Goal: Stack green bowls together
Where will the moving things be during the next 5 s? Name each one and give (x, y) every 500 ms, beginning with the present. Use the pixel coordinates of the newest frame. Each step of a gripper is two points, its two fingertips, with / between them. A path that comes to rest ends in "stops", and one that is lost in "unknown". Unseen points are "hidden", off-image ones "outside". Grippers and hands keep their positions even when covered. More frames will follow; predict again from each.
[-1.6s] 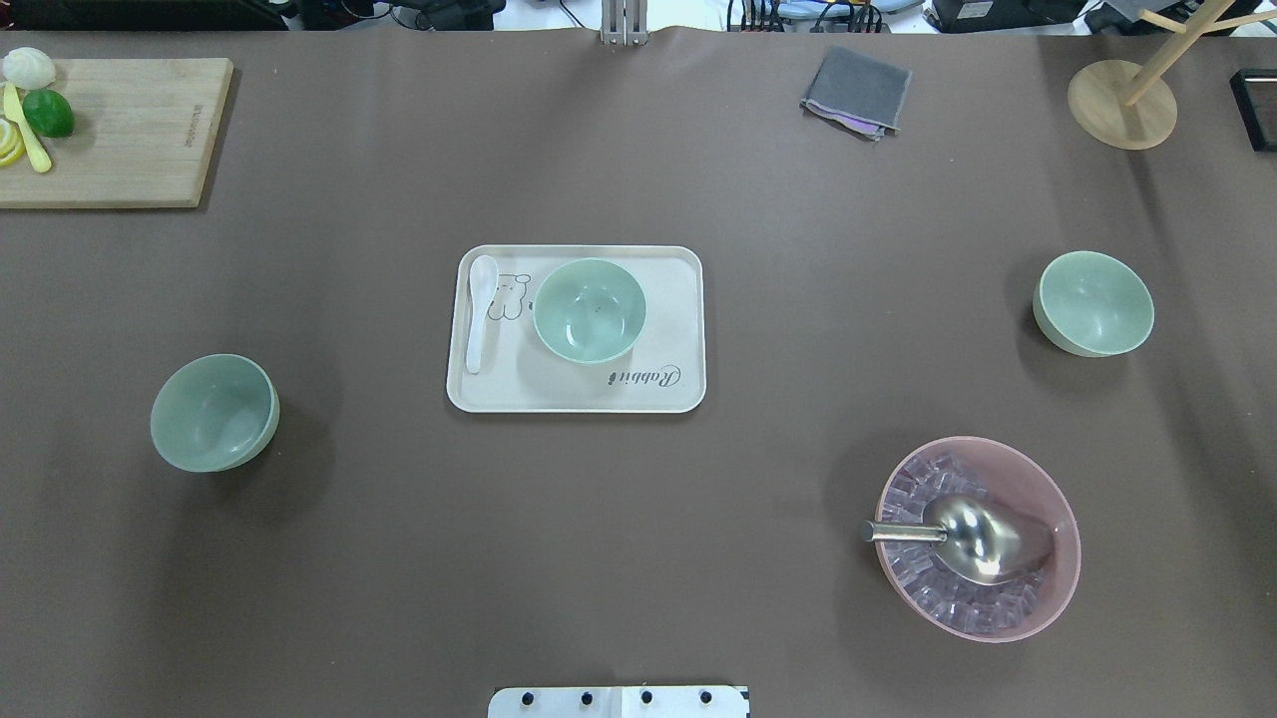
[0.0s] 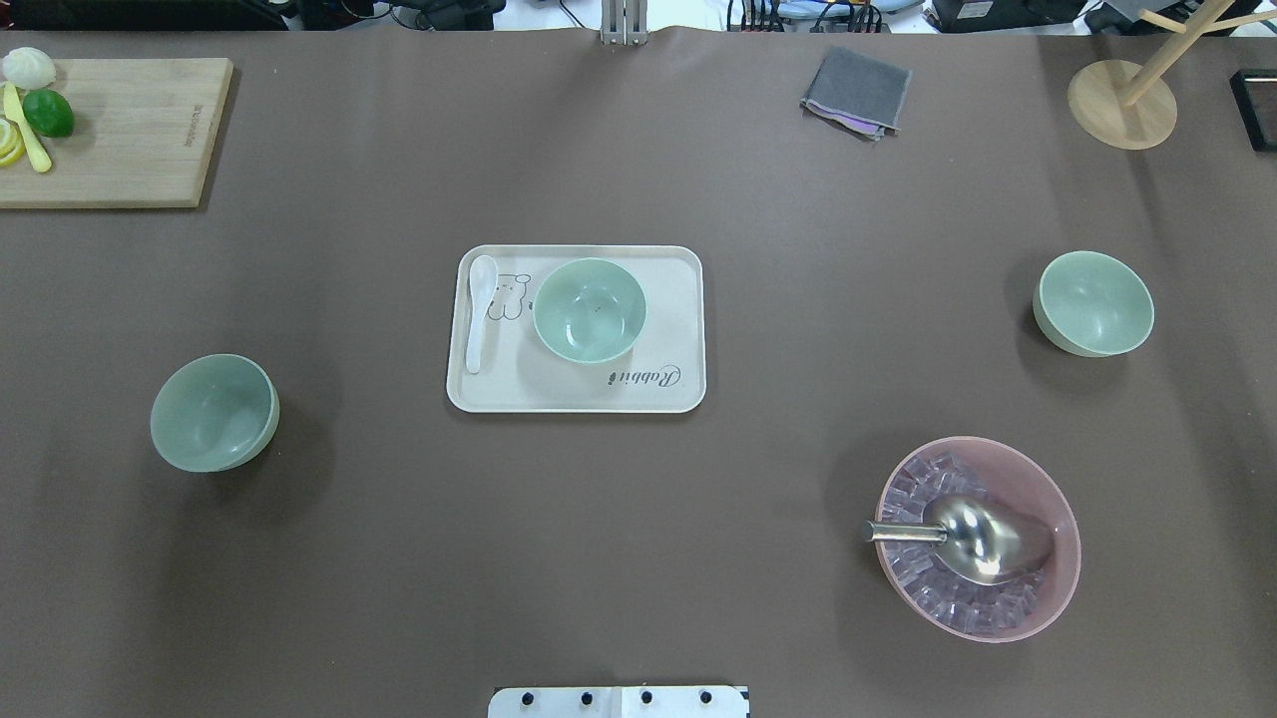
light green bowl: (1093, 305) (1093, 305) (1093, 305) (1093, 305) (1074, 298) (1007, 253) (896, 183) (726, 230) (660, 267) (595, 304) (589, 305)
light green bowl: (216, 413) (216, 413) (216, 413) (216, 413) (216, 413) (223, 409) (242, 401) (303, 369) (354, 306) (405, 244) (498, 239)
robot's left gripper: outside outside (7, 310)/(85, 310) (69, 319)/(144, 320) (91, 329)/(165, 330) (139, 382)/(202, 388) (185, 395)/(190, 396) (253, 366)/(256, 366) (274, 307)/(277, 307) (341, 256)/(344, 255) (437, 252)/(441, 251)
robot's right gripper: outside outside (1174, 290)/(1237, 283) (1115, 302)/(1170, 294) (1115, 300)/(1131, 298) (1065, 249)/(1067, 248) (947, 193)/(950, 194) (755, 258)/(758, 259) (658, 299)/(661, 300) (639, 304)/(657, 309) (709, 263)/(778, 285)

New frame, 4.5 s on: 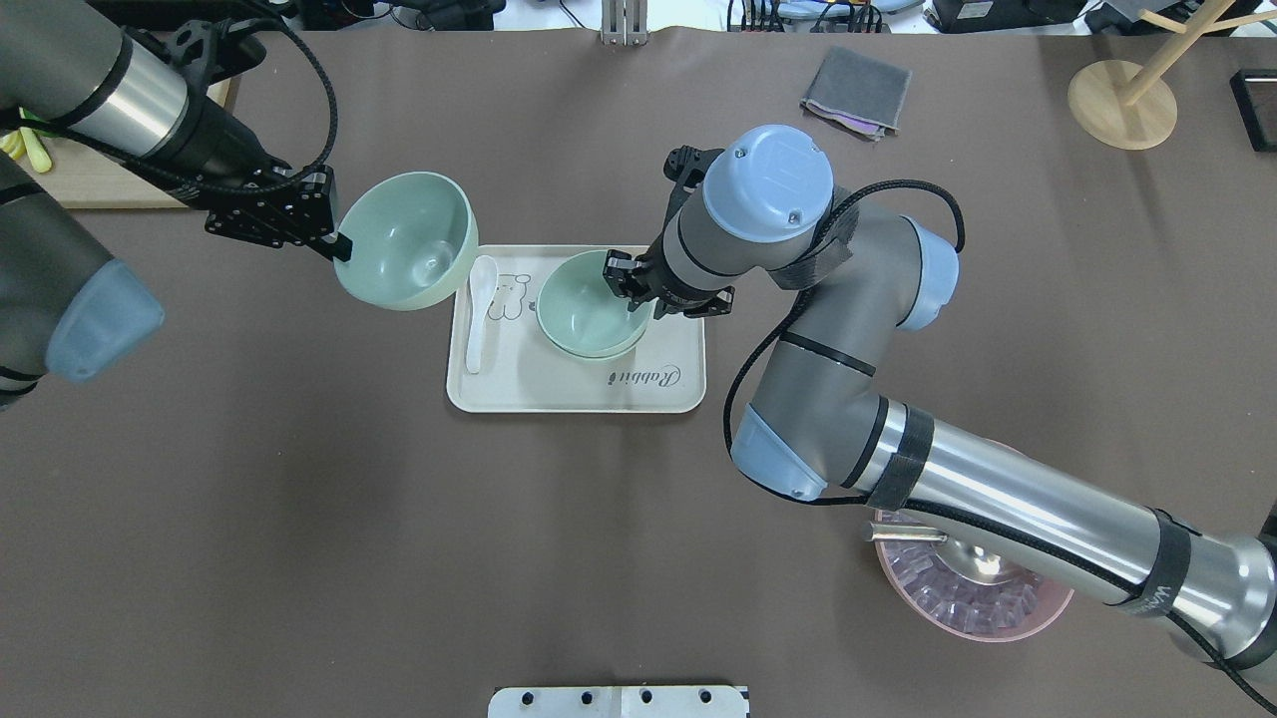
light green bowl: (407, 241) (500, 241) (573, 274) (581, 284) stops
robot's left gripper: (343, 255)/(347, 254) (442, 253)/(445, 252) (512, 280)/(516, 279) (494, 280)/(539, 270) (283, 233)/(351, 218) (21, 257)/(92, 266) outside outside outside outside outside
robot's right gripper: (639, 304)/(658, 309) (715, 260)/(786, 282) (883, 209)/(952, 229) (942, 193)/(1010, 213) (1017, 169)/(1084, 186) (1178, 165)/(1248, 163) outside outside outside outside outside

